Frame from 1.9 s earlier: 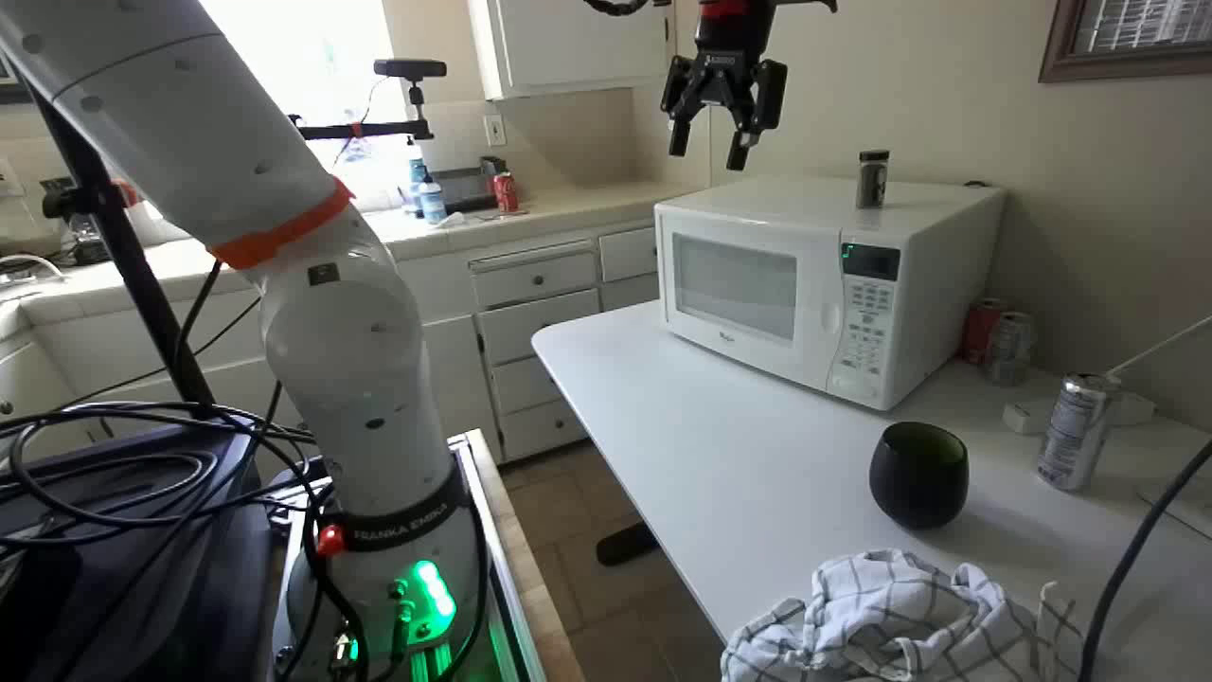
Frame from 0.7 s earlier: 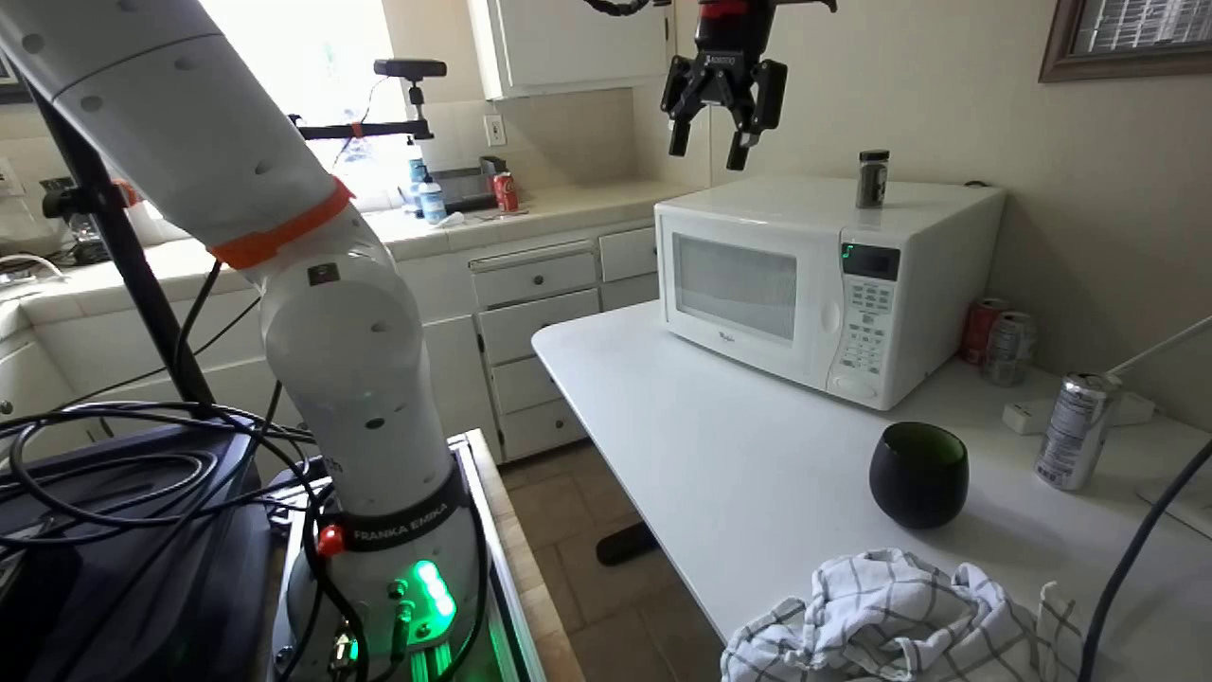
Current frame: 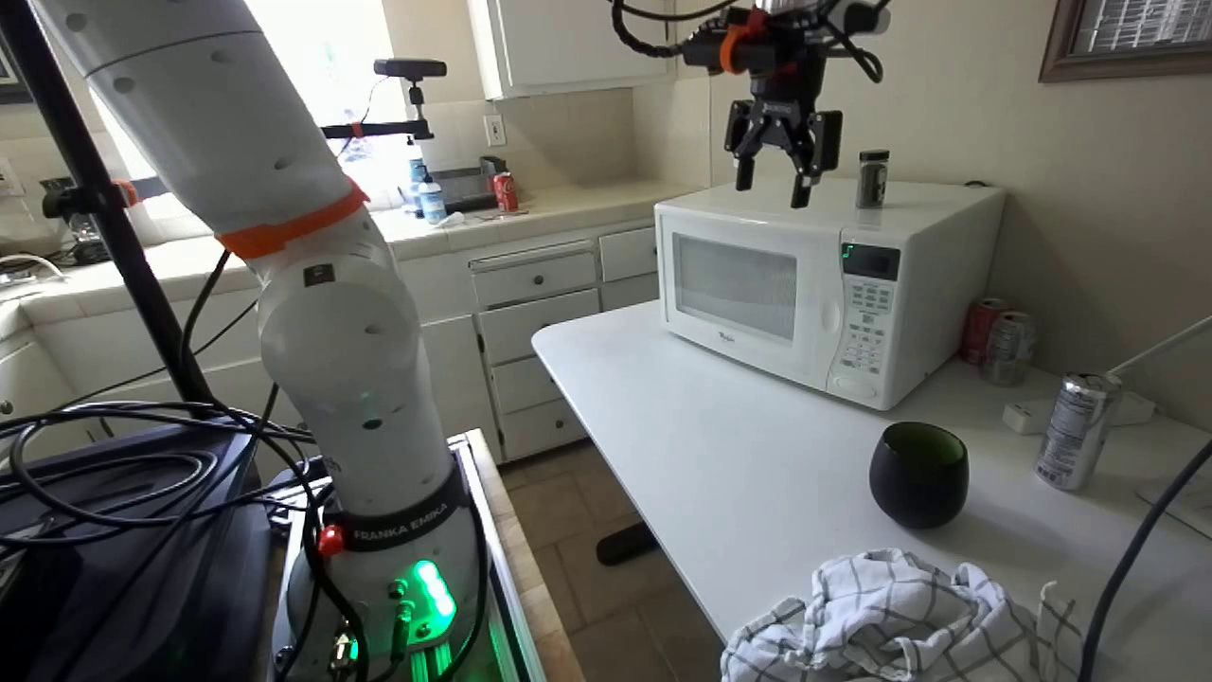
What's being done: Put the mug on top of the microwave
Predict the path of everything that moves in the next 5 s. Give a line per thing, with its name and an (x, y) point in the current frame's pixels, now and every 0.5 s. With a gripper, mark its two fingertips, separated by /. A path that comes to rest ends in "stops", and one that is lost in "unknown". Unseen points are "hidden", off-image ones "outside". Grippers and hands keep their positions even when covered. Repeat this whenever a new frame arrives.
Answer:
black mug with green interior: (918, 475) (918, 475) (918, 475) (918, 475) (918, 475) (918, 475) (918, 475) (919, 476) (923, 479) (945, 443) (953, 301)
gripper: (800, 208)/(747, 193) (850, 308)/(792, 287) (875, 361)/(812, 335) (872, 380)/(808, 354) (878, 420)/(813, 396) (886, 430)/(822, 408) (894, 430)/(840, 412) (894, 446)/(858, 432) (887, 447)/(881, 444) (908, 415)/(900, 413) (919, 284)/(911, 283)

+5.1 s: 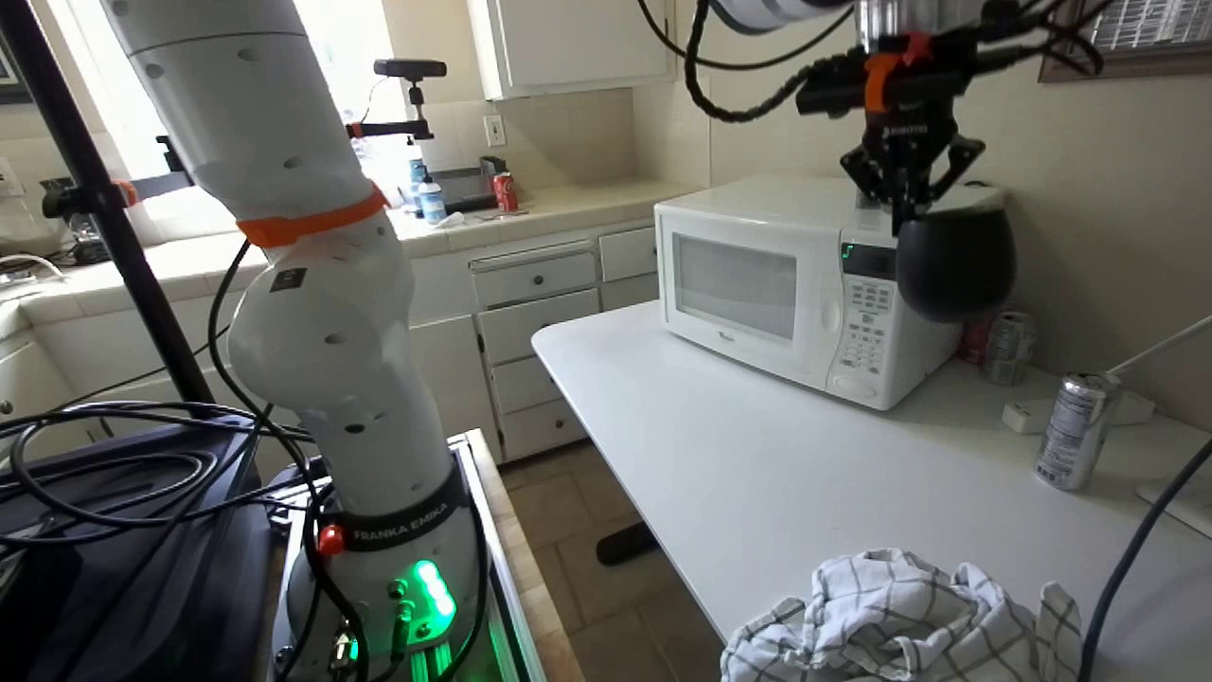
black mug with green interior: (954, 263) (867, 110) (858, 108) (812, 110) (746, 117) (744, 146) (759, 163) (769, 165) stops
gripper: (913, 236)/(905, 236) (830, 87)/(823, 87) (828, 88)/(821, 89) (774, 92)/(768, 92) (712, 95)/(707, 96) (724, 139)/(719, 139) (741, 149)/(736, 149) (754, 151)/(749, 152) (759, 157)/(754, 157) (772, 140)/(753, 142) (808, 94)/(758, 101)

